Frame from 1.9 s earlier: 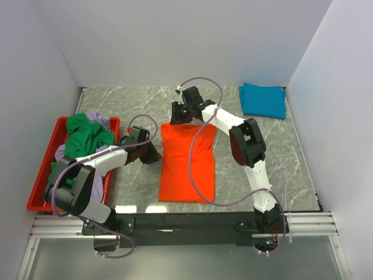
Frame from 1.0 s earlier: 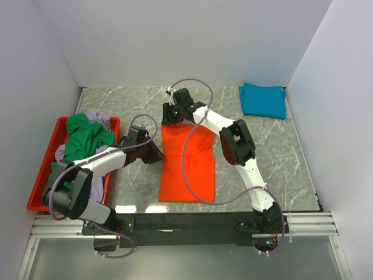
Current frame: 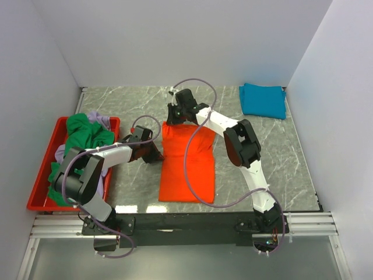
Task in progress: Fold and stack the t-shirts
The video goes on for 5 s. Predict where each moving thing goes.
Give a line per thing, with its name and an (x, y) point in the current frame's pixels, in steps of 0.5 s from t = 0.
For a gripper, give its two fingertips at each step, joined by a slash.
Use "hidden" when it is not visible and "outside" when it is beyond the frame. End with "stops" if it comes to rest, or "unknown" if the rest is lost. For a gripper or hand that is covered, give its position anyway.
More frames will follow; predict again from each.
robot's left gripper: (161, 159)/(163, 158) (161, 159)/(162, 158) (161, 159)/(162, 158) (161, 156)/(162, 155) (160, 155)/(162, 154) (160, 151)/(162, 150) stops
robot's right gripper: (167, 124)/(167, 124) (173, 124)/(173, 124) (177, 124)/(180, 124) (177, 124)/(183, 123) (181, 122)/(188, 122) (189, 127)/(195, 127) (181, 119)/(187, 118) (187, 131)/(193, 130) (192, 125)/(199, 124) (195, 130)/(202, 130) (198, 130)/(198, 130)

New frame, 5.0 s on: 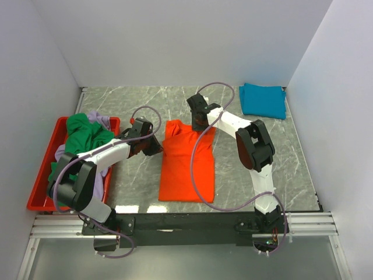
robot's left gripper: (161, 150)/(163, 149) (161, 150)/(163, 149) (161, 150)/(163, 149) (161, 150)/(163, 149) (169, 135)/(170, 134) (174, 130)/(175, 129) (174, 129)/(175, 128) (170, 118)/(176, 114) (159, 167)/(166, 163) (154, 194)/(163, 190) (155, 199)/(163, 195)
robot's right gripper: (198, 130)/(198, 130) (194, 127)/(194, 127) (190, 130)/(190, 130) (190, 130)/(190, 130) (194, 119)/(198, 120) (203, 122)/(205, 123) (203, 123)/(205, 123) (208, 112)/(212, 114) (219, 163)/(223, 165) (215, 193)/(220, 195) (210, 197)/(214, 199)

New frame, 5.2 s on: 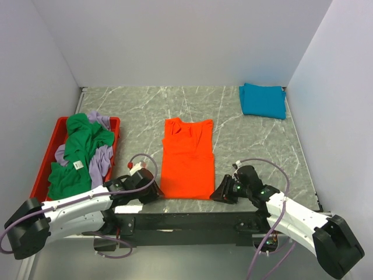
orange t-shirt: (188, 161) (187, 162) (188, 163) (187, 158) (187, 150) (186, 143) (184, 139) stops
robot's left gripper: (157, 198)/(163, 195) (163, 195)/(163, 195) (164, 198)/(164, 198) (163, 178)/(163, 178) (163, 143)/(163, 143) (162, 123)/(162, 123) (154, 123)/(162, 118) (165, 138)/(169, 136) (162, 124)/(164, 123) (162, 124)/(163, 123) (157, 122)/(161, 120)
robot's right gripper: (210, 197)/(213, 199) (212, 197)/(212, 197) (216, 195)/(216, 195) (218, 176)/(218, 176) (213, 138)/(213, 138) (208, 119)/(208, 119) (208, 120)/(215, 124) (201, 133)/(210, 136) (202, 135)/(211, 137) (202, 135)/(211, 137) (199, 137)/(203, 138)

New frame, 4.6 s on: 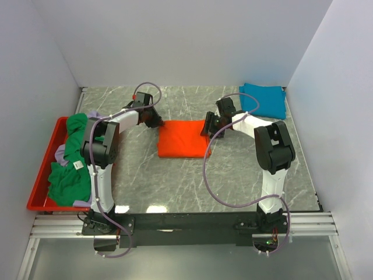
orange t-shirt: (184, 139) (183, 139) (195, 130) (214, 116) (237, 99) (244, 91) (249, 89) (253, 88) (257, 90) (262, 94) (264, 97)
robot's left gripper: (161, 124)/(163, 123) (157, 118)/(160, 115) (153, 136)/(157, 134) (147, 152)/(151, 151) (147, 155)/(152, 154) stops
robot's right gripper: (201, 135)/(210, 137) (200, 137)/(201, 137) (211, 130)/(211, 130) (230, 104)/(230, 104) (253, 89)/(253, 89) (257, 78)/(257, 78) (262, 70)/(262, 70) (262, 73)/(262, 73) (271, 76)/(271, 76) (268, 89)/(282, 88) (249, 82)/(264, 82)

